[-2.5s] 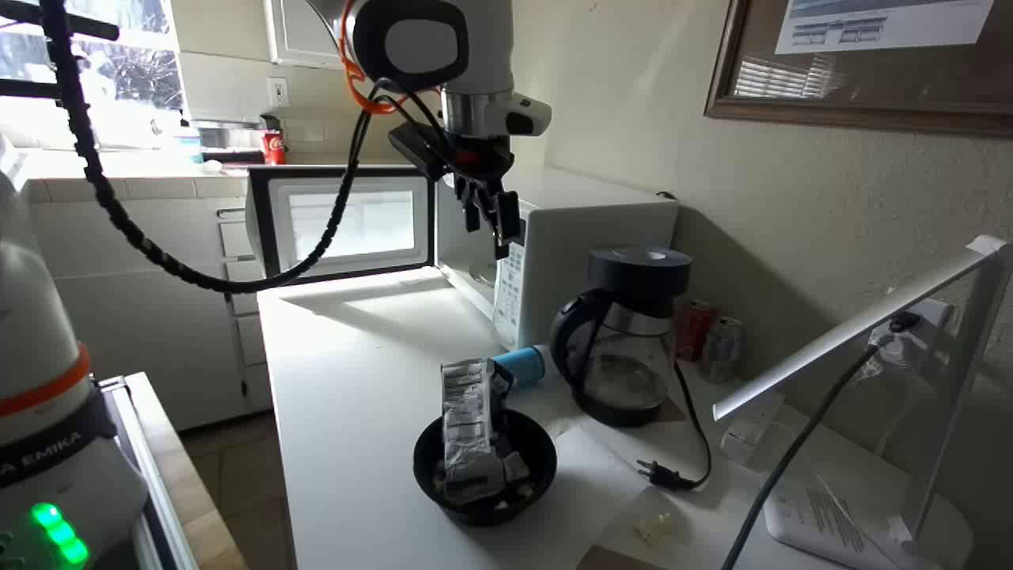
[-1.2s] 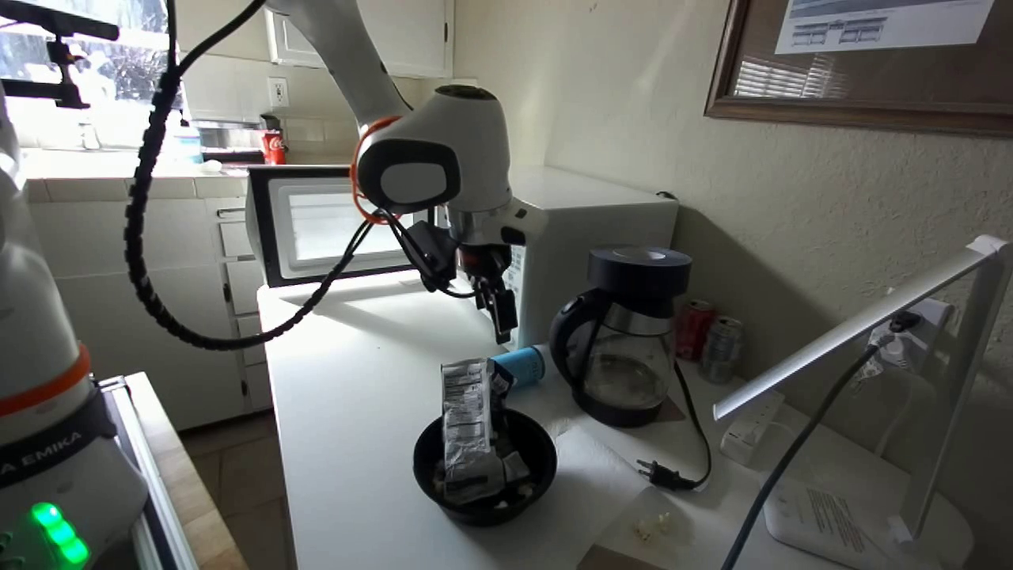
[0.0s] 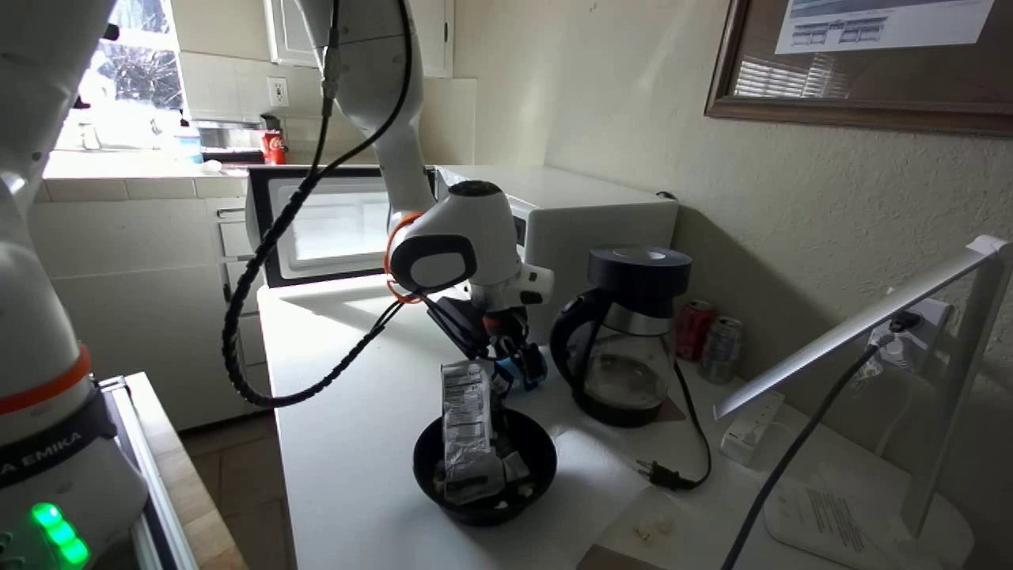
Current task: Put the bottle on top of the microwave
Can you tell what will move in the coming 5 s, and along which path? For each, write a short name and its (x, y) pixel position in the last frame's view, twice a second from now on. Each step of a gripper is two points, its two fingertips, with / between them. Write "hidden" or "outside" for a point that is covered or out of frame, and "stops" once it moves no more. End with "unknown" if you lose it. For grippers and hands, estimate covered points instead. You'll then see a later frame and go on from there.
white bottle with blue label: (518, 369) (520, 368) (520, 344) (515, 304) (519, 239) (506, 155) (522, 101) (537, 52) (534, 57) (529, 66) (529, 67)
gripper: (530, 385)/(503, 360) (538, 388)/(517, 374) (531, 365)/(514, 351) (528, 321)/(512, 308) (541, 261)/(523, 255) (528, 155)/(509, 158) (543, 102)/(523, 108) (560, 37)/(541, 46) (546, 66)/(526, 72) stops

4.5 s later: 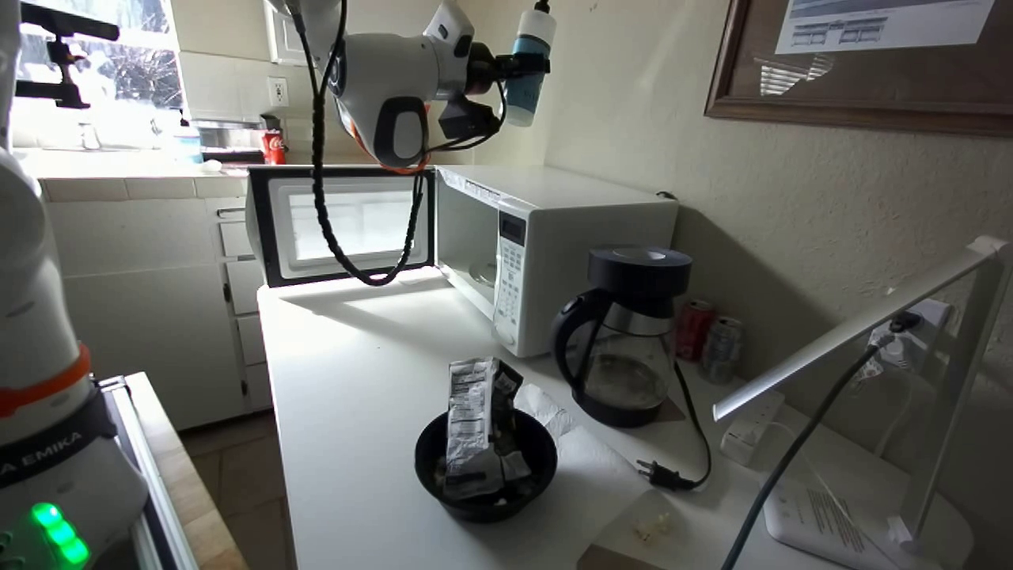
white bottle with blue label: (529, 67) (528, 67) (522, 70) (506, 52) (513, 62) (516, 72) (494, 116) (493, 74) (491, 68) (493, 76) (496, 86)
gripper: (547, 66)/(527, 71) (547, 66)/(528, 72) (541, 69)/(522, 74) (524, 52)/(505, 56) (530, 62)/(513, 67) (533, 70)/(515, 76) (506, 121)/(489, 125) (509, 66)/(493, 75) (505, 67)/(490, 74) (510, 75)/(496, 76) (510, 87)/(495, 87)

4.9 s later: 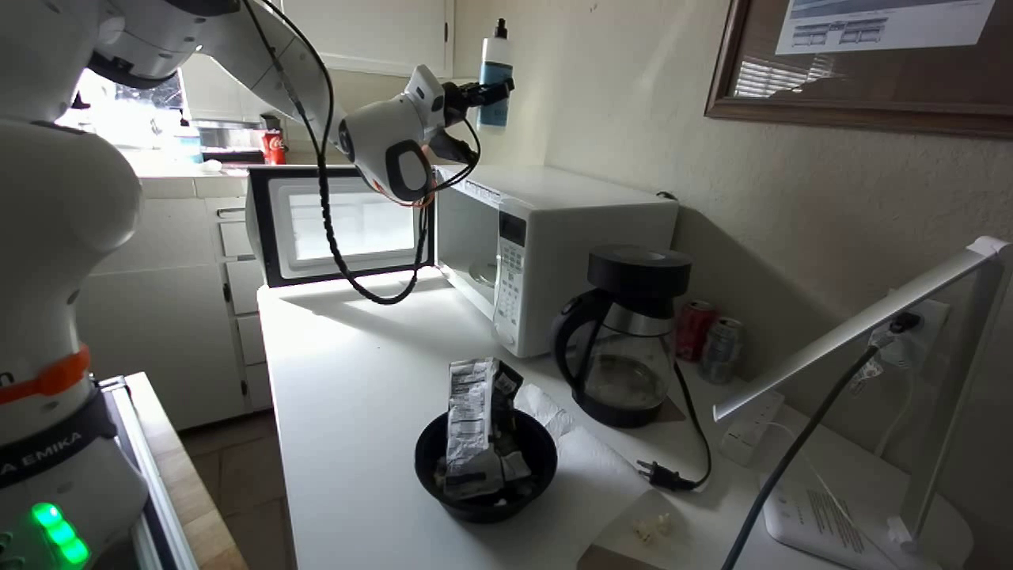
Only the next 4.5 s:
white bottle with blue label: (495, 84) (497, 99) (498, 115) (499, 129) (503, 133) stops
gripper: (511, 82)/(497, 83) (510, 107)/(496, 107) (511, 115)/(498, 116) (515, 128)/(502, 129) (519, 130)/(506, 131) (518, 132)/(505, 132) (521, 132)/(499, 134) (512, 91)/(490, 93) (485, 48)/(468, 48) outside/(429, 5)

